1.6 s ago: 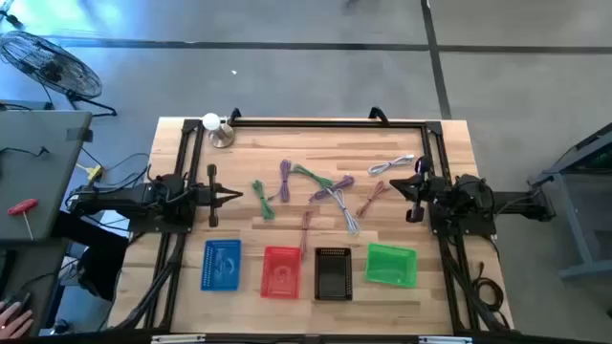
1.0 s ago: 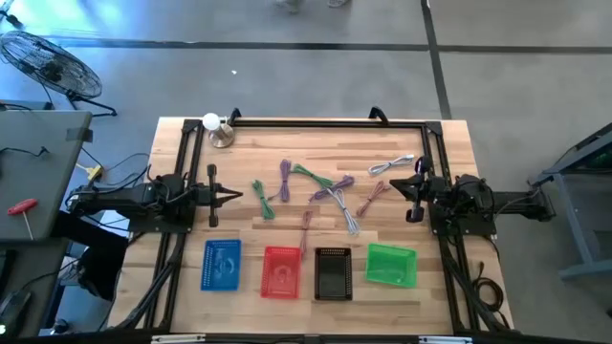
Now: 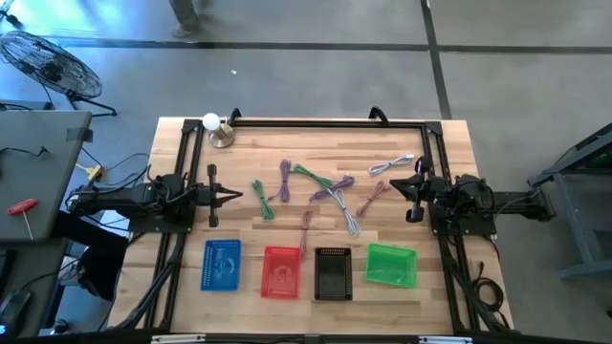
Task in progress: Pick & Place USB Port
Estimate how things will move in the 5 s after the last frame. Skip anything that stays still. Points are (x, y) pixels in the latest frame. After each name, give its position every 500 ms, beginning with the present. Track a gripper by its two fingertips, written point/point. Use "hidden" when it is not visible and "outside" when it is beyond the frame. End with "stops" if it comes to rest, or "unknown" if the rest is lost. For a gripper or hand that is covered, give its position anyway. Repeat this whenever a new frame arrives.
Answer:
robot's left gripper: (243, 195)/(243, 195) (243, 197)/(243, 197) (243, 198)/(243, 198) (243, 193)/(243, 193) (243, 185)/(245, 191) (243, 181)/(246, 194) (243, 179)/(246, 192) (242, 179)/(246, 192) (243, 179)/(246, 192) (240, 175)/(245, 187) (242, 174)/(245, 188)
robot's right gripper: (390, 181)/(390, 181) (390, 181)/(390, 181) (388, 182)/(388, 182) (397, 154)/(400, 149) (402, 141)/(407, 131) (391, 145)/(393, 136) (383, 161)/(384, 153) (380, 167)/(380, 160) (385, 174)/(384, 167) (383, 169)/(383, 168) (371, 162)/(371, 162)

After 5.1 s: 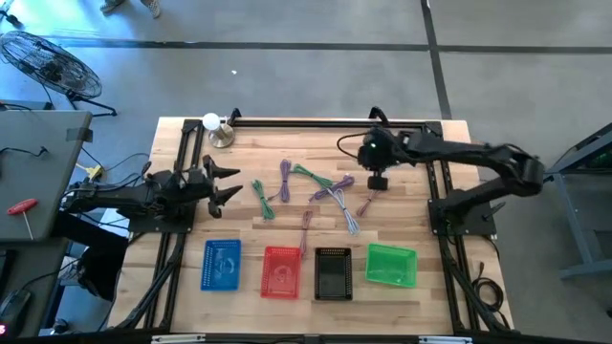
white USB cable: hidden hidden (318, 209) (318, 217) (317, 216) (316, 214) (316, 211) (312, 206) (309, 200) (267, 215) (241, 238)
robot's left gripper: (241, 173)/(243, 188) (249, 184)/(247, 201) (298, 197)/(294, 214) (318, 207)/(312, 223) (319, 206)/(313, 222) (319, 203)/(314, 220) (329, 207)/(326, 217) (328, 210)/(328, 211) (321, 201)/(321, 202) (270, 218)/(270, 218) (252, 244)/(252, 244)
robot's right gripper: (362, 165)/(362, 165) (324, 191)/(324, 191) (317, 212)/(317, 212) (318, 217)/(318, 217) (317, 215)/(317, 215) (316, 212)/(316, 212) (316, 212)/(316, 212) (314, 204)/(314, 202) (329, 189)/(331, 175) (335, 186)/(339, 172) (334, 192)/(336, 178)

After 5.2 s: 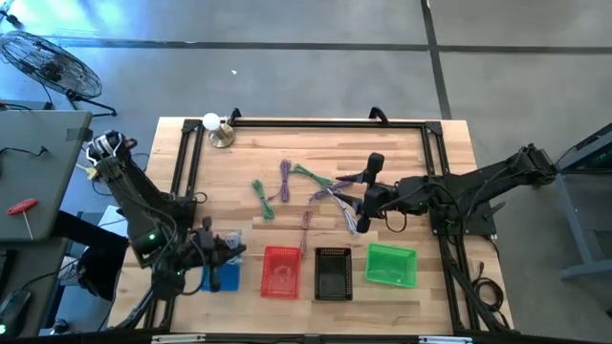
white USB cable: (233, 247) (231, 259) (221, 258) (221, 256) (223, 256) (223, 258) (224, 260) stops
robot's left gripper: (246, 248)/(246, 248) (243, 262)/(243, 262) (233, 255)/(233, 255) (229, 255)/(229, 255) (228, 256)/(228, 256) (226, 260)/(227, 261) (225, 261)/(226, 262) (224, 257)/(230, 261) (233, 242)/(239, 248) (251, 185)/(258, 194) (254, 177)/(255, 186)

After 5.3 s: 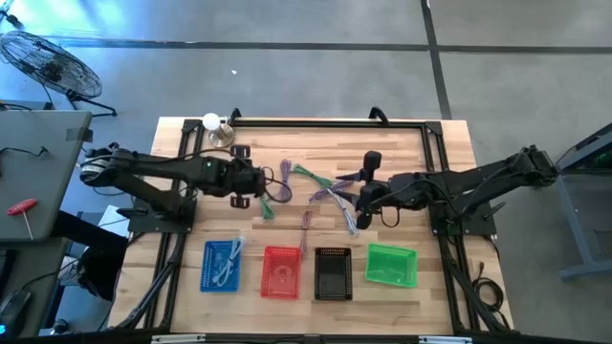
green USB cable: (263, 200) (263, 200) (263, 200) (263, 200) (264, 199) (265, 198) (267, 203) (271, 206) (288, 203) (316, 200) (328, 199)
robot's left gripper: (252, 166)/(252, 176) (258, 189)/(255, 198) (262, 195)/(257, 203) (265, 197)/(260, 204) (265, 195)/(261, 202) (263, 197)/(260, 203) (264, 203)/(263, 204) (264, 209)/(264, 210) (287, 203)/(286, 203) (318, 198)/(317, 199) (327, 200)/(327, 201)
robot's right gripper: (334, 190)/(336, 178) (335, 192)/(336, 179) (335, 192)/(336, 180) (336, 193)/(336, 180) (336, 193)/(337, 181) (337, 194)/(337, 181) (336, 194)/(337, 182) (336, 193)/(337, 181) (335, 192)/(337, 180) (334, 202)/(333, 190) (331, 211)/(330, 198)

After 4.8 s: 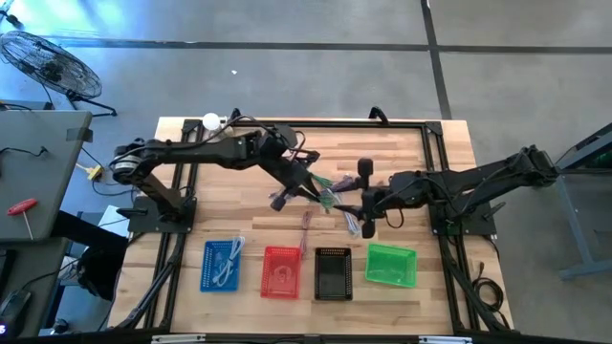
green USB cable: (327, 200) (330, 199) (332, 197) (333, 195) (333, 195) (333, 195) (332, 194) (341, 203) (364, 226) (388, 248) (395, 259)
robot's left gripper: (321, 199)/(321, 200) (329, 199)/(328, 200) (330, 198)/(329, 200) (331, 195)/(331, 196) (331, 200)/(330, 201) (332, 194)/(332, 195) (335, 193)/(334, 194) (338, 180)/(334, 196) (336, 181)/(332, 197) (332, 185)/(328, 201) (331, 187)/(327, 202)
robot's right gripper: (333, 206)/(332, 194) (330, 212)/(328, 199) (328, 201)/(328, 199) (328, 199)/(328, 198) (328, 199)/(328, 198) (328, 198)/(328, 198) (329, 198)/(329, 197) (331, 192)/(331, 191) (373, 185)/(373, 184) (390, 246)/(390, 246) (389, 257)/(389, 256)

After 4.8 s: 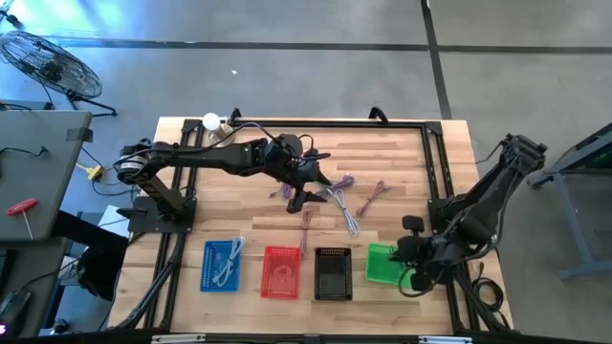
pink USB cable: (373, 198) (373, 198) (373, 198) (373, 198) (373, 198) (373, 198) hidden hidden hidden (364, 207) (354, 221)
robot's left gripper: (331, 186)/(327, 202) (331, 187)/(327, 202) (331, 187)/(327, 202) (331, 187)/(327, 202) (322, 166)/(320, 183) (308, 153)/(309, 170) (307, 153)/(308, 170) (306, 155)/(306, 171) (308, 154)/(308, 171) (335, 174)/(331, 191) (343, 198)/(334, 214)
robot's right gripper: (390, 258)/(390, 257) (391, 261)/(391, 260) (390, 265)/(391, 260) (383, 255)/(383, 246) (374, 220)/(373, 211) (371, 203)/(368, 195) (369, 210)/(366, 203) (364, 206)/(364, 206) (376, 199)/(376, 198) (366, 211)/(366, 211) (351, 223)/(351, 223)

